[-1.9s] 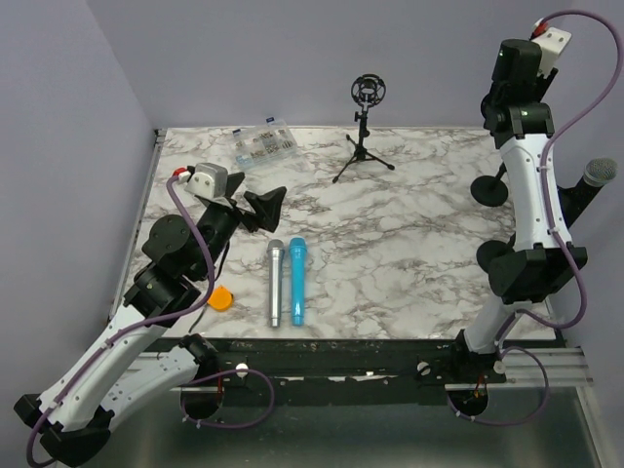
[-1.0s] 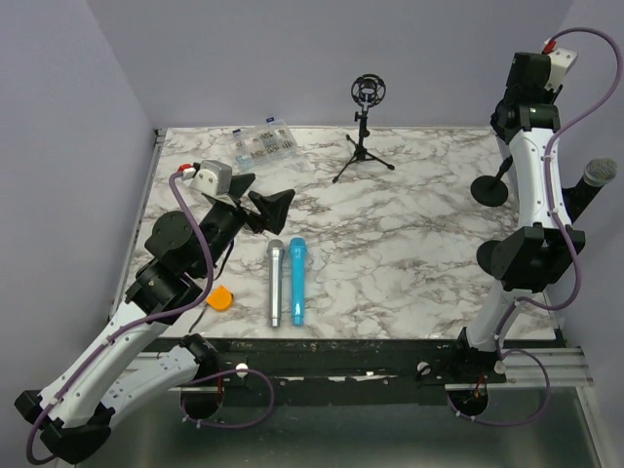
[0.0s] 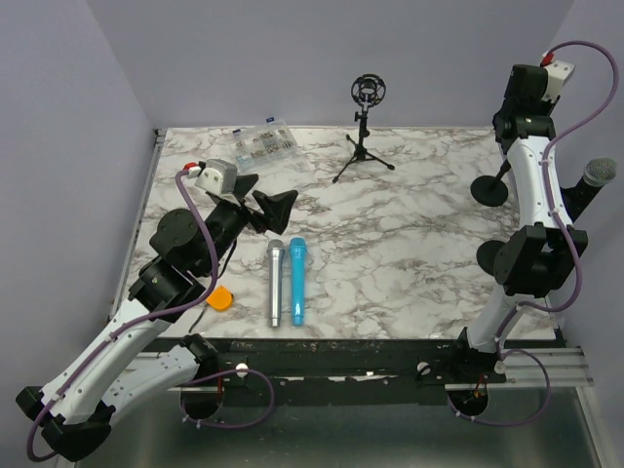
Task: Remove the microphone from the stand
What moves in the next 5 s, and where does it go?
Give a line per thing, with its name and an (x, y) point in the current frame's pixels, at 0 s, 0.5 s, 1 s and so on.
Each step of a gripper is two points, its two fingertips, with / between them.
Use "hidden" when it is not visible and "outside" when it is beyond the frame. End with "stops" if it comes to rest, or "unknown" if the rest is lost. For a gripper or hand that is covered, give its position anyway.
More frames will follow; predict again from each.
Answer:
round-base stand with shock mount: (503, 156) (502, 156) (498, 156) (494, 157) (488, 158) (491, 158) stops
robot's left gripper: (261, 176)/(297, 190) (261, 175)/(297, 190) (262, 176)/(297, 190) (263, 176)/(298, 191) (263, 177)/(299, 192) (277, 180)/(310, 195) stops
robot's right gripper: (527, 125)/(536, 129) (525, 128)/(534, 132) (527, 111)/(541, 118) (529, 116)/(540, 120) (528, 133)/(537, 137) (494, 105)/(534, 120) (486, 124)/(522, 136) (462, 140)/(495, 153) (525, 113)/(550, 127) (512, 119)/(532, 129) (511, 127)/(526, 135)

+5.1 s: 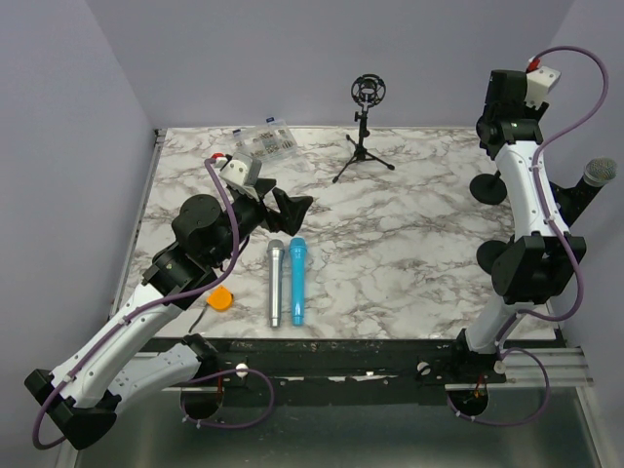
round-base stand with shock mount: (494, 156) (475, 154) (453, 152) (418, 168) (368, 183) (368, 184) (369, 185) stops
robot's left gripper: (279, 181)/(313, 197) (279, 181)/(313, 197) (279, 181)/(313, 197) (277, 180)/(311, 195) (289, 167)/(320, 186) (328, 156)/(354, 162) (347, 151)/(370, 144) (351, 155)/(370, 144) (350, 155)/(367, 144) (351, 155)/(367, 145) (349, 162)/(365, 154)
robot's right gripper: (512, 127)/(527, 135) (516, 128)/(522, 131) (483, 123)/(489, 126) (435, 148)/(441, 148) (385, 154)/(398, 150) (389, 147)/(426, 147) (421, 172)/(459, 178) (422, 187)/(458, 193) (421, 190)/(457, 194) (418, 192)/(455, 197) (415, 198)/(450, 203)

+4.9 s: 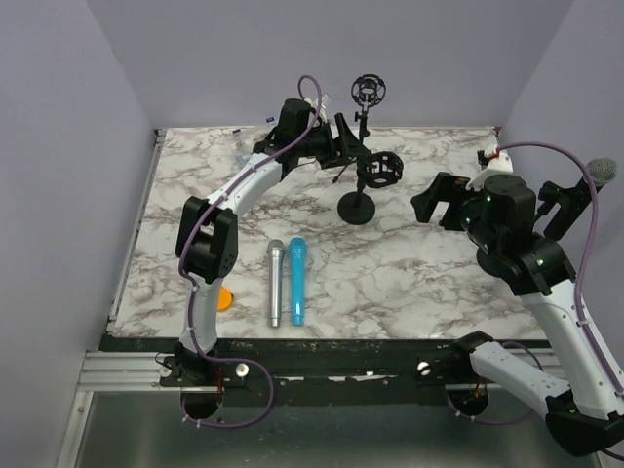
black microphone with silver head: (581, 199) (581, 199) (581, 199) (581, 199) (581, 199) (581, 199) (581, 199) (581, 199) (576, 190) (509, 178) (470, 182)
round-base stand with clip holder: (528, 229) (528, 229) (528, 229) (528, 229) (528, 229) (528, 229) (528, 229) (528, 229) (525, 222) (470, 218) (435, 224)
robot's left gripper: (349, 161)/(365, 152) (347, 174)/(363, 166) (346, 176)/(363, 167) (326, 141)/(350, 133) (303, 160)/(331, 170) (288, 177)/(317, 191) (290, 175)/(319, 189) stops
robot's right gripper: (415, 198)/(450, 202) (414, 199)/(450, 203) (413, 200)/(448, 205) (411, 201)/(446, 206) (425, 239)/(457, 258) (491, 238)/(511, 266) (505, 233)/(520, 260) (515, 221)/(525, 246) (518, 229)/(521, 235) (467, 220)/(472, 225) (425, 229)/(431, 233)

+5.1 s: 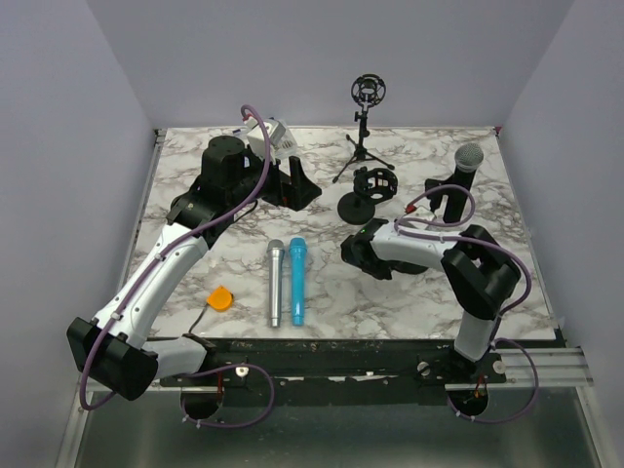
robot's left gripper: (294, 178)/(321, 190) (294, 179)/(321, 190) (294, 179)/(321, 190) (310, 192)/(332, 212) (356, 198)/(373, 232) (392, 184)/(415, 217) (394, 181)/(418, 213) (403, 176)/(422, 205) (422, 176)/(434, 207) (431, 172)/(440, 202) (432, 177)/(440, 204)
robot's right gripper: (423, 229)/(429, 233) (410, 231)/(440, 250) (368, 241)/(402, 250) (347, 206)/(381, 195) (420, 170)/(470, 168) (437, 156)/(491, 157) (452, 141)/(501, 146) (447, 160)/(488, 162) (446, 160)/(485, 162) (443, 162)/(480, 163) (442, 163)/(480, 164)

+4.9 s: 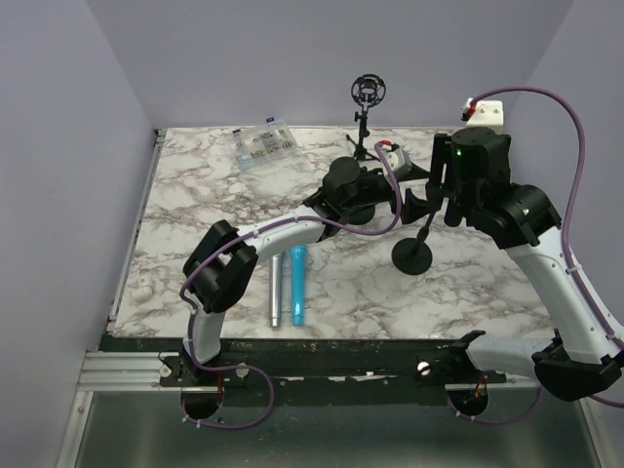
black microphone with silver head: (466, 187) (466, 187) (468, 188) (468, 186) (486, 173) (515, 143) (462, 145) (386, 198) (337, 272) (329, 279) (327, 280)
round-base stand with clip holder: (429, 228) (429, 228) (430, 227) (431, 225) (444, 217) (449, 219) stops
robot's left gripper: (431, 176)/(440, 205) (433, 182)/(439, 202) (435, 187)/(438, 197) (433, 186)/(437, 196) (433, 186)/(437, 197) (433, 182)/(440, 194) (411, 180)/(429, 204) (267, 217)/(296, 238) (206, 156)/(253, 172) (225, 170)/(268, 185) (215, 166)/(261, 178)
robot's right gripper: (442, 163)/(480, 164) (442, 163)/(479, 164) (443, 164)/(469, 164) (444, 161)/(469, 161) (467, 141)/(495, 143) (523, 107)/(552, 114) (465, 112)/(487, 115) (376, 171)/(394, 172) (322, 246)/(339, 247) (313, 246)/(330, 249) (314, 245)/(330, 249)

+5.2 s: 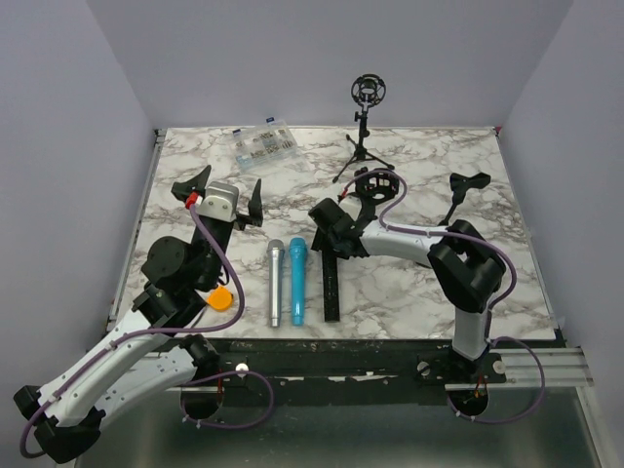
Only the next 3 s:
robot's left gripper: (215, 166)/(260, 178) (213, 166)/(258, 179) (212, 166)/(257, 179) (215, 166)/(260, 179) (220, 169)/(264, 182) (190, 189)/(231, 204) (177, 223)/(207, 243)
robot's right gripper: (317, 247)/(333, 251) (317, 246)/(333, 251) (315, 247)/(336, 252) (309, 243)/(335, 247) (311, 212)/(347, 213) (413, 191)/(442, 189) (442, 205)/(463, 200)

